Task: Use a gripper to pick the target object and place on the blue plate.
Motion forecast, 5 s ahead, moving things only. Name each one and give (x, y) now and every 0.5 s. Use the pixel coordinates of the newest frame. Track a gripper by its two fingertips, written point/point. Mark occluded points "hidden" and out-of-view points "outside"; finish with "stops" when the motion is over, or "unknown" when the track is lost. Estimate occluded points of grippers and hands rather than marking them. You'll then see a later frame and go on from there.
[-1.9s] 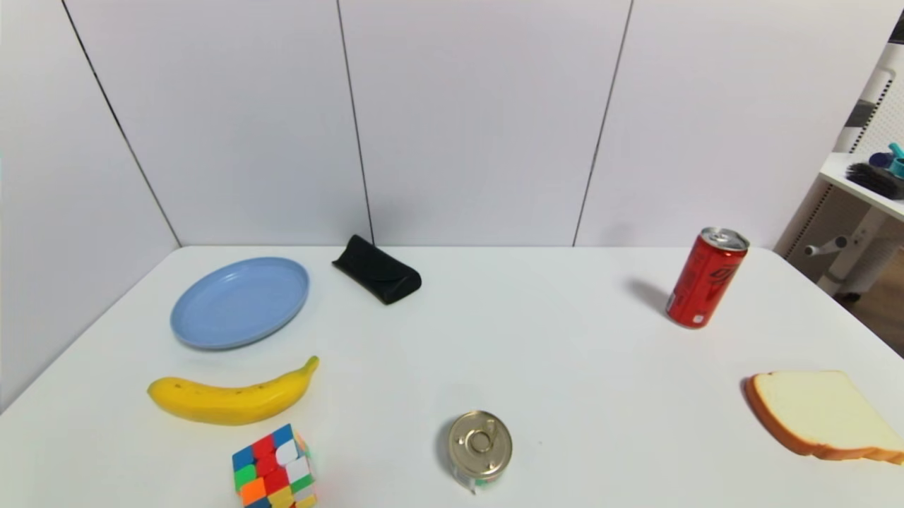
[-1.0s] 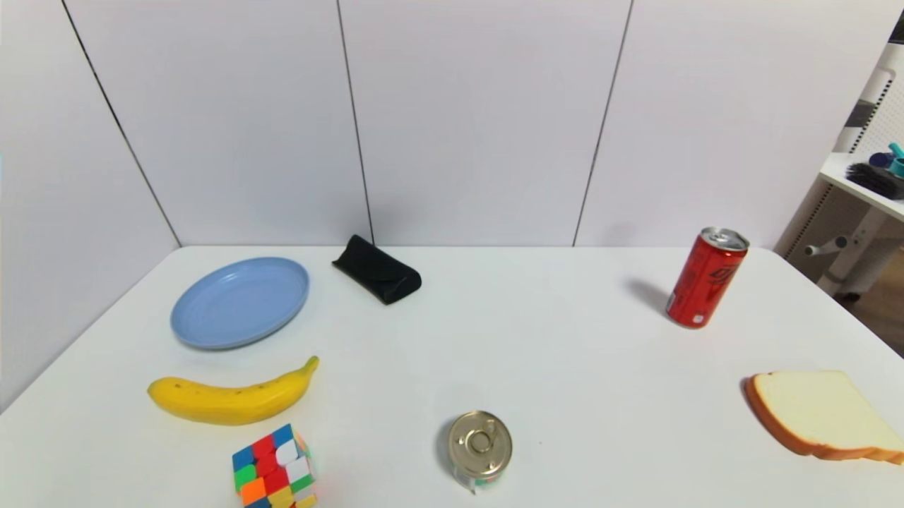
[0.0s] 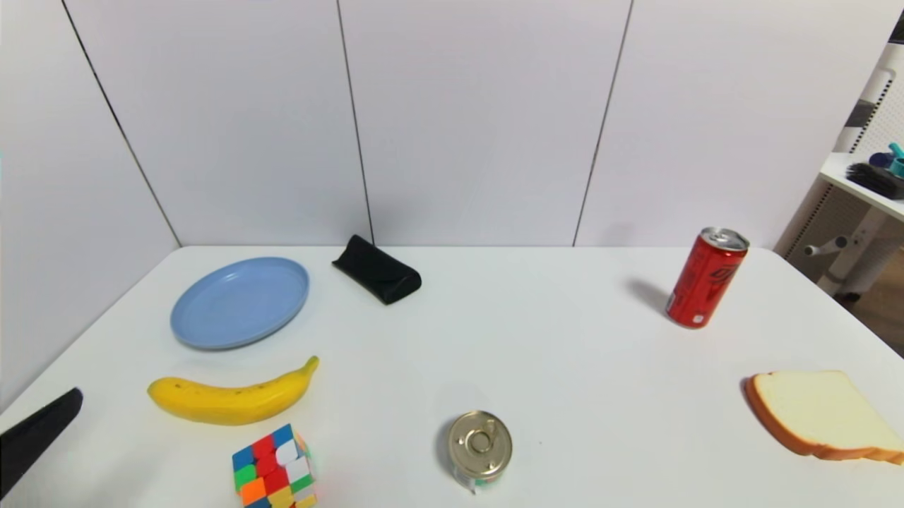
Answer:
small tin can with pull tab: (480, 450) (480, 450) (480, 450) (480, 450) (480, 450) (480, 450) (480, 450) (481, 449) (483, 444) (484, 440) (471, 409)
black robot gripper: (79, 392)/(0, 346) (281, 337)/(217, 251) (432, 411)/(378, 311) (493, 469)/(434, 373) (510, 495)/(452, 398) (518, 492)/(460, 398) (511, 490)/(457, 398) (509, 488)/(459, 401) (504, 480)/(466, 412) (501, 474)/(470, 419) (491, 441)/(457, 389)

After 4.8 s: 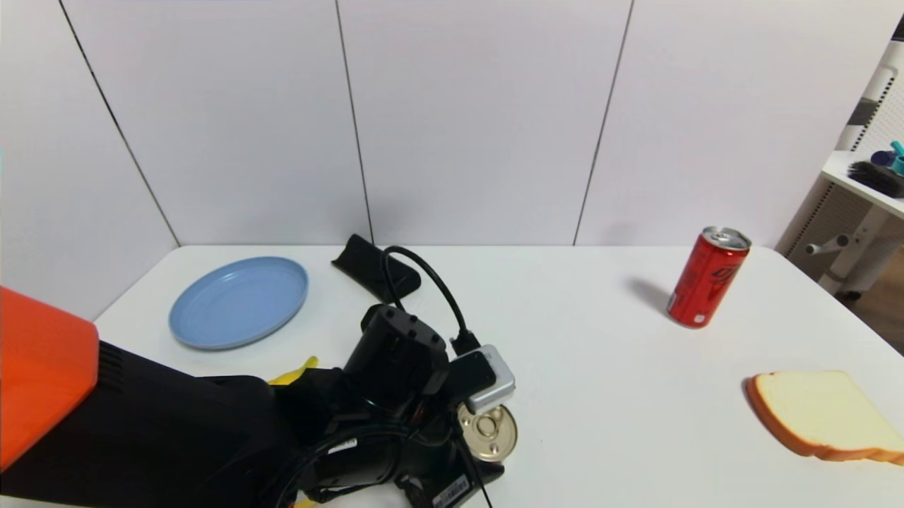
small tin can with pull tab: (486, 436) (449, 369) (394, 300) (253, 240) (234, 255) (243, 273) (252, 288) stops
black robot gripper: (504, 470)/(472, 415) (471, 398)/(436, 350) (421, 324)/(382, 284) (284, 255)/(243, 230) (261, 265)/(223, 245) (267, 271)/(219, 250) (270, 269)/(211, 247) (224, 226)/(143, 209) (146, 323)/(45, 301) outside outside

